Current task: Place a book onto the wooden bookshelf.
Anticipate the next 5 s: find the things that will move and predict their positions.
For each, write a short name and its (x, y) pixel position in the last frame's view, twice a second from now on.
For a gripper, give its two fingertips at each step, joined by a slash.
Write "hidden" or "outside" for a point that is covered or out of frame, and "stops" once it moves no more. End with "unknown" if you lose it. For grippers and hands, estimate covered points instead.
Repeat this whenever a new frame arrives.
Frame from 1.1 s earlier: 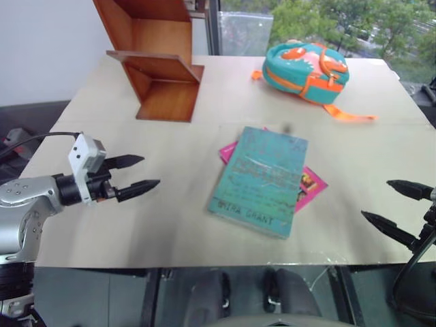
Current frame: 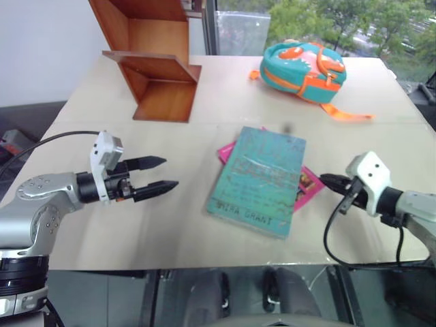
teal book: (261, 179) (249, 177) (249, 177) (249, 177) (249, 177) (245, 152) (238, 51) (192, 12) (165, 44) stops
left gripper: (167, 160)/(179, 183) (163, 162)/(177, 185) (175, 168)/(187, 183) (199, 176)/(205, 173) (225, 176)/(233, 168) (220, 157)/(226, 152) (210, 66)/(216, 67) (179, 7)/(184, 19) (160, 35)/(166, 50) (151, 33)/(159, 57) (152, 35)/(162, 82)
right gripper: (320, 175)/(319, 179) (274, 176)/(272, 182) (325, 170)/(314, 192) (318, 170)/(305, 223) (300, 157)/(283, 209) (292, 156)/(274, 205) (298, 136)/(278, 183) (315, 92)/(286, 137) (333, 43)/(293, 91) (330, 49)/(289, 100) (340, 72)/(305, 118)

